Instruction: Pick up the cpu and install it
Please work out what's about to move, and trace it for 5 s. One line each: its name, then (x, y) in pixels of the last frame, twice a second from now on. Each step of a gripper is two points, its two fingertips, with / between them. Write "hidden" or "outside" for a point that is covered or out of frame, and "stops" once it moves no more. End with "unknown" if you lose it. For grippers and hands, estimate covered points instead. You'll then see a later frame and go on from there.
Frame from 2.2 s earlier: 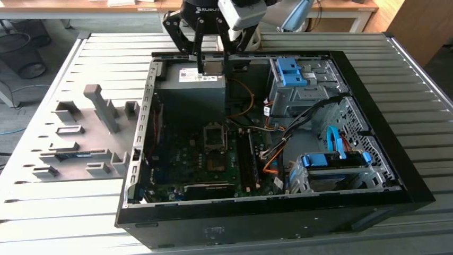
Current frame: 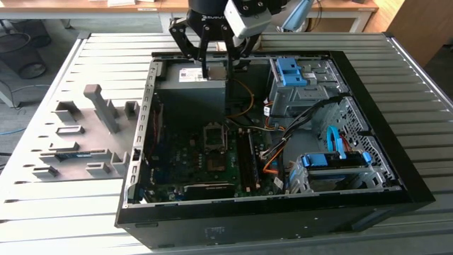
square silver CPU: (217, 74) (218, 75) (218, 76) (219, 77) (219, 78) (220, 79) (221, 80) (222, 81) (222, 83) stops
gripper: (228, 76)/(208, 76) (229, 77)/(208, 77) (229, 78)/(209, 78) (230, 79)/(209, 79) (230, 80)/(210, 80) (231, 81)/(211, 82) (232, 82)/(211, 83) (232, 84)/(212, 84) (232, 85)/(213, 86) stops

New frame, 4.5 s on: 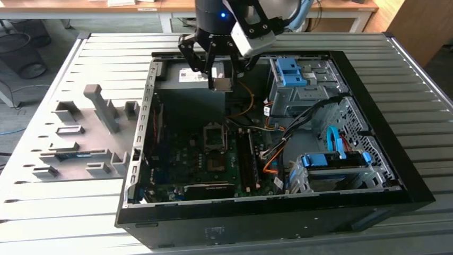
square silver CPU: (223, 84) (223, 86) (224, 87) (225, 88) (225, 89) (226, 90) (226, 91) (227, 92) stops
gripper: (233, 87)/(213, 87) (233, 88)/(214, 88) (234, 89)/(214, 89) (234, 90)/(215, 90) (235, 91)/(216, 91) (235, 92)/(216, 92) (236, 93)/(217, 93) (237, 94)/(218, 94) stops

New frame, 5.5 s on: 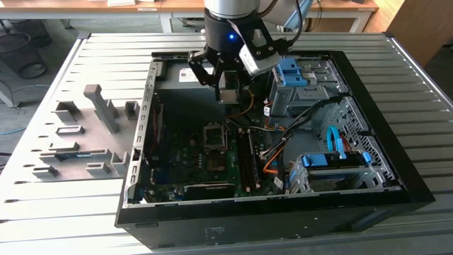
square silver CPU: (229, 96) (229, 98) (230, 99) (230, 99) (231, 100) (231, 101) (231, 103) (231, 106) (231, 112) (231, 118) (231, 123)
gripper: (238, 98)/(220, 99) (239, 99)/(220, 99) (239, 100)/(221, 100) (240, 101)/(221, 101) (240, 101)/(222, 102) (240, 102)/(222, 103) (241, 104)/(223, 104) (241, 107)/(223, 107) (241, 112)/(222, 113) (241, 119)/(222, 120) (241, 125)/(222, 126)

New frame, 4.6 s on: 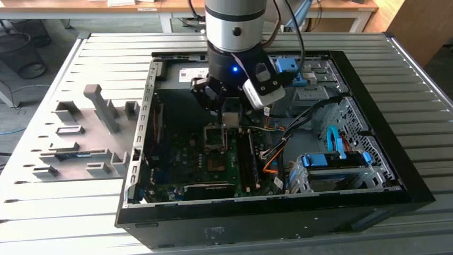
square silver CPU: (231, 119) (231, 124) (231, 129) (231, 134) (231, 136) (231, 138) (231, 140) (231, 142) stops
gripper: (241, 121)/(222, 121) (241, 126)/(223, 127) (242, 131)/(223, 131) (242, 135)/(223, 136) (242, 138)/(223, 139) (242, 140)/(223, 141) (242, 142)/(223, 143) (242, 143)/(223, 144) (242, 145)/(223, 146) stops

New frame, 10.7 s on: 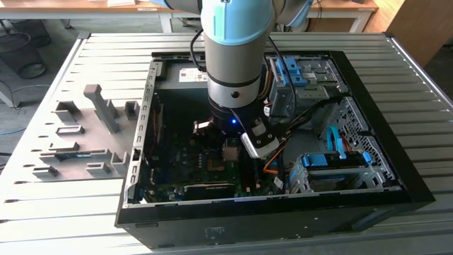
square silver CPU: (230, 154) (230, 154) (229, 154) (226, 155) (223, 156) (219, 156) (218, 158) (216, 159) stops
gripper: (241, 155)/(223, 156) (241, 155)/(223, 156) (240, 155)/(223, 156) (237, 156)/(219, 157) (234, 158)/(217, 159) (231, 158)/(213, 159) (228, 159)/(211, 159) (227, 160)/(210, 160) stops

